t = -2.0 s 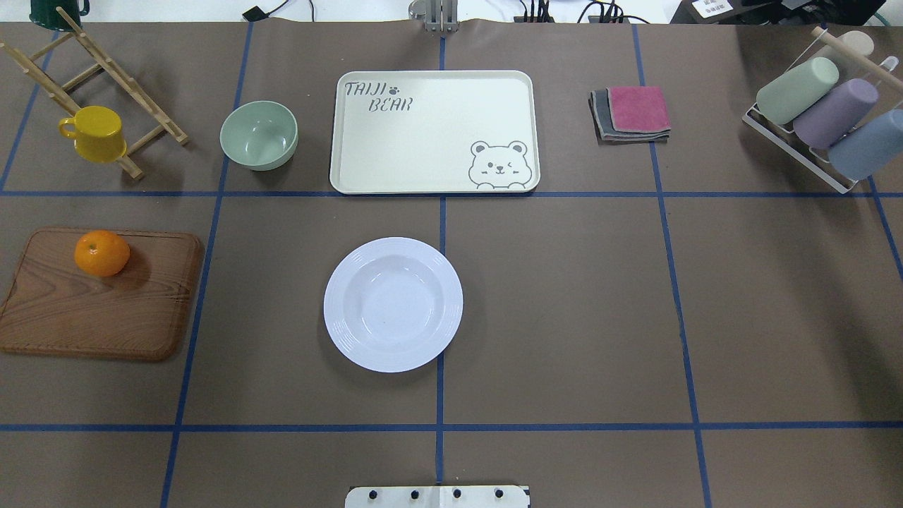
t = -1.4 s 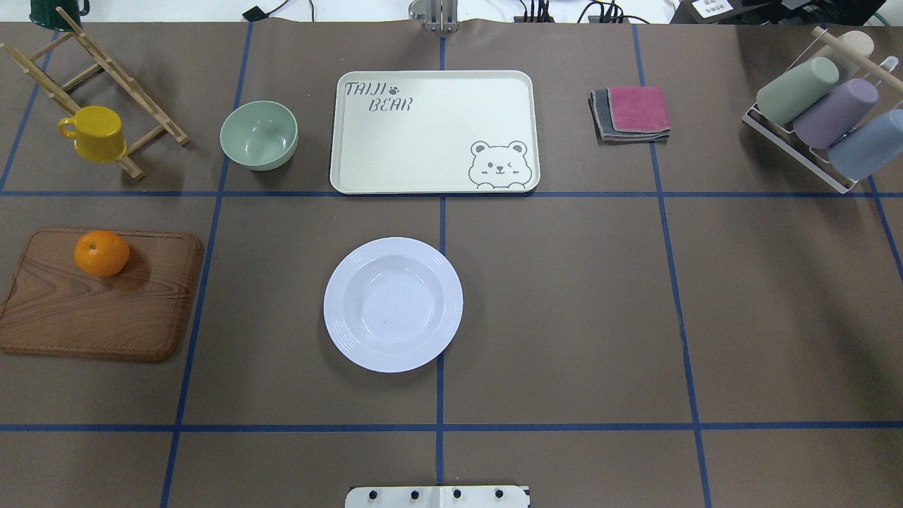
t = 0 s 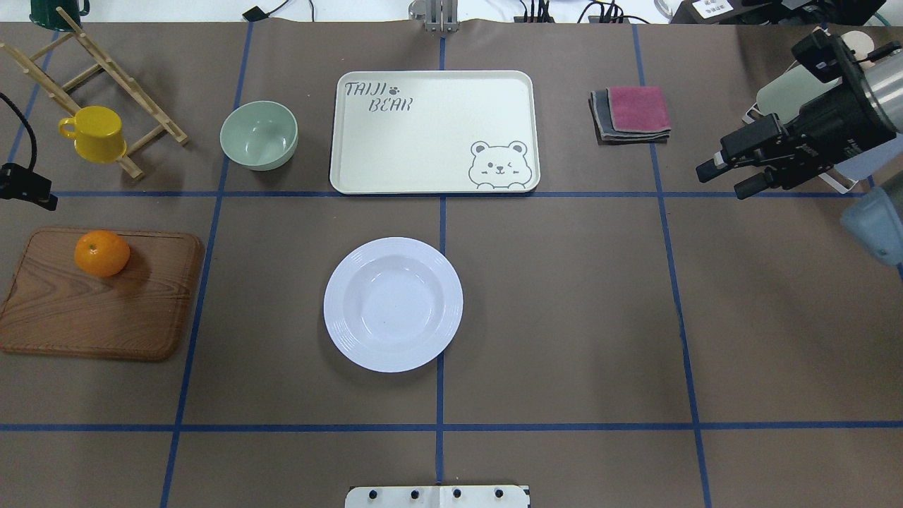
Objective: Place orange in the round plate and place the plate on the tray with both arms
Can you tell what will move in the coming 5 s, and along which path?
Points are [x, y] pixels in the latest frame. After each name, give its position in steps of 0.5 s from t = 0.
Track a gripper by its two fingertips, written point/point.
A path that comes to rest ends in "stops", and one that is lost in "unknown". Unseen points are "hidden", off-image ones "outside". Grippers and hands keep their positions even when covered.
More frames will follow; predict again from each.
orange: [102, 253] [102, 253] [102, 253] [102, 253] [103, 253] [111, 252] [123, 247] [218, 227] [325, 254] [343, 275] [362, 296]
robot's left gripper: outside/[56, 205] [28, 213]/[85, 211] [48, 223]/[104, 221] [65, 234]/[118, 231] [74, 242]/[125, 239] [90, 251]/[137, 247] [107, 242]/[150, 238] [198, 223]/[242, 213] [304, 253]/[348, 243] [337, 288]/[382, 281] [337, 291]/[384, 284]
robot's right gripper: [683, 178]/[720, 196] [597, 214]/[632, 236] [574, 233]/[609, 253] [565, 246]/[600, 265] [568, 256]/[599, 273] [563, 258]/[594, 275] [522, 272]/[554, 290] [470, 289]/[503, 308] [460, 279]/[493, 298] [449, 281]/[483, 299] [431, 284]/[465, 302]

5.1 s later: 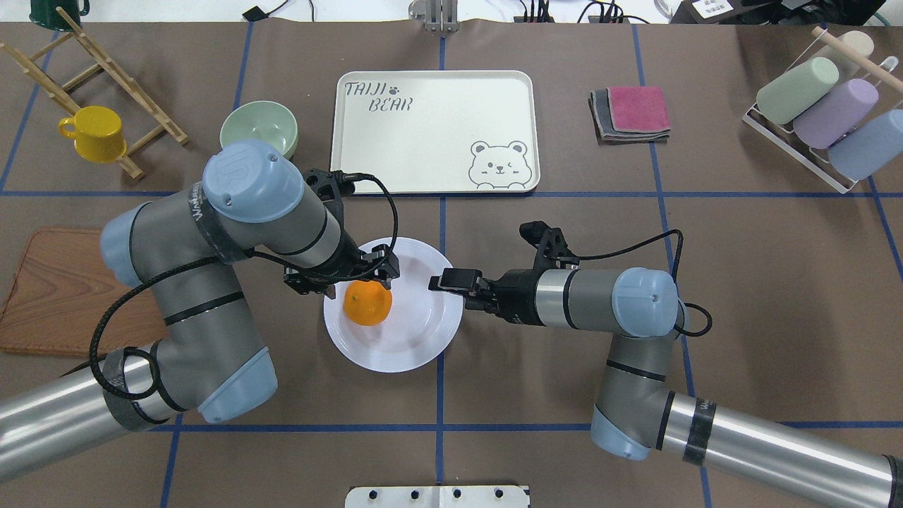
orange: [367, 302] [388, 302] [388, 302] [371, 293] [355, 285] [367, 225] [391, 146] [413, 120] [430, 123] [436, 128] [436, 128]
white round plate: [392, 305] [392, 305] [392, 305] [383, 298] [374, 291] [385, 235] [404, 159] [423, 132] [437, 135] [444, 143] [444, 143]
robot's left gripper: [335, 291]/[385, 283] [334, 289]/[388, 280] [332, 287]/[386, 279] [322, 265]/[376, 257] [281, 216]/[336, 209] [230, 187]/[284, 185] [199, 175]/[253, 176] [196, 174]/[250, 175] [195, 174]/[250, 175] [194, 172]/[248, 173] [162, 170]/[216, 176]
robot's right gripper: [429, 284]/[463, 302] [428, 286]/[460, 303] [423, 288]/[453, 304] [421, 291]/[432, 297] [420, 286]/[421, 287] [420, 239]/[421, 240] [445, 170]/[445, 171] [458, 151]/[459, 152] [465, 149]/[470, 160] [467, 146]/[502, 178] [518, 165]/[570, 178]

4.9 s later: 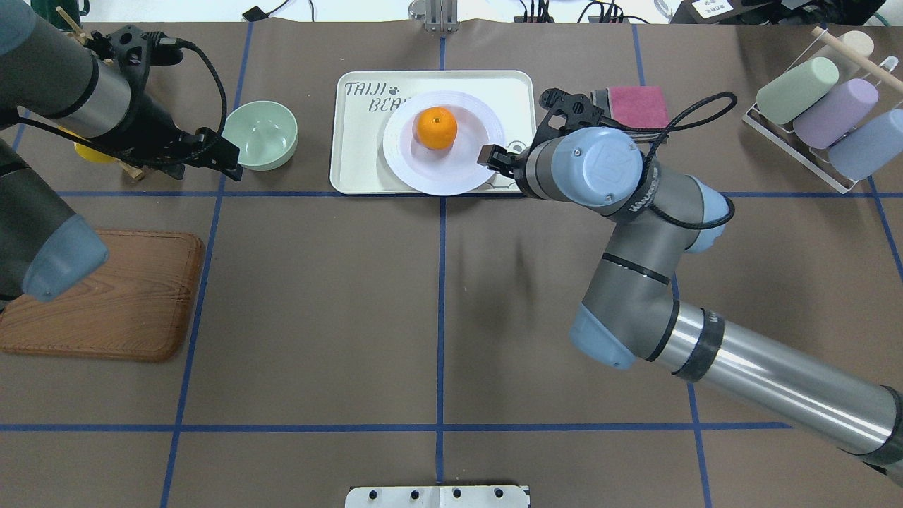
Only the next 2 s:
robot's left gripper: [182, 172]/[236, 175] [76, 162]/[127, 178] outside outside outside
robot's right gripper: [493, 164]/[541, 183] [620, 133]/[677, 137] [773, 108]/[836, 102] outside outside

